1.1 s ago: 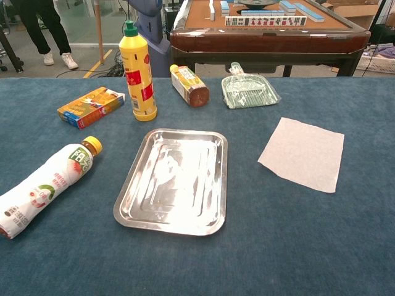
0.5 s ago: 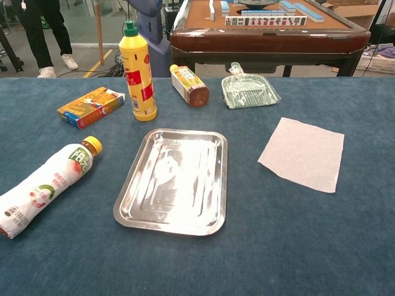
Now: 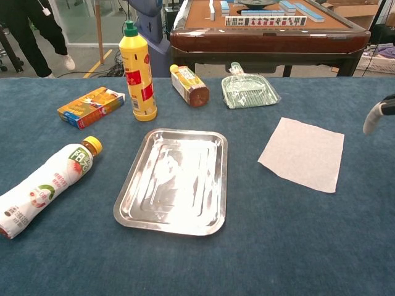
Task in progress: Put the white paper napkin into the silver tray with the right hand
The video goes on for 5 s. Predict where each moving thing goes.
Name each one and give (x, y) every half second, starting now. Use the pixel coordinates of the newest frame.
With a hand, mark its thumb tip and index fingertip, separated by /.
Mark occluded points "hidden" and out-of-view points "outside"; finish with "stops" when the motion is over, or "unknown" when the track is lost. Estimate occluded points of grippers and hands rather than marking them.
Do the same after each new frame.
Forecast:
white paper napkin: (305, 154) (305, 154) (305, 154) (304, 153) (297, 149) (291, 142) (282, 126) (238, 116) (178, 135) (173, 166) (174, 172)
right robot hand: (394, 159)/(367, 132) (354, 179)/(331, 153) (343, 188)/(320, 163) (337, 187)/(315, 165) (321, 178)/(306, 163) (312, 161)/(308, 156) (299, 134)/(300, 130) (253, 114)/(255, 110) (198, 140)/(198, 135) (198, 182)/(198, 177) (202, 189)/(201, 185)

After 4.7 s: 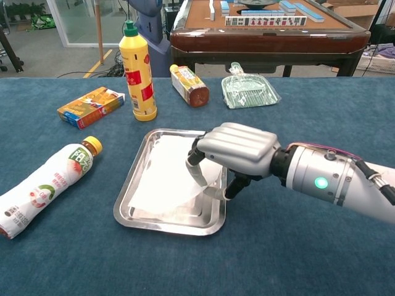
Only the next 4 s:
white paper napkin: (176, 172) (173, 172) (172, 172) (173, 173) (175, 175) (176, 179) stops
right robot hand: (204, 190)/(204, 185) (200, 189)/(200, 184) (199, 189)/(198, 185) (203, 192)/(199, 185) (209, 194)/(198, 181) (215, 196)/(197, 177) (229, 187)/(208, 165) (287, 150)/(265, 124) (394, 117)/(366, 84)

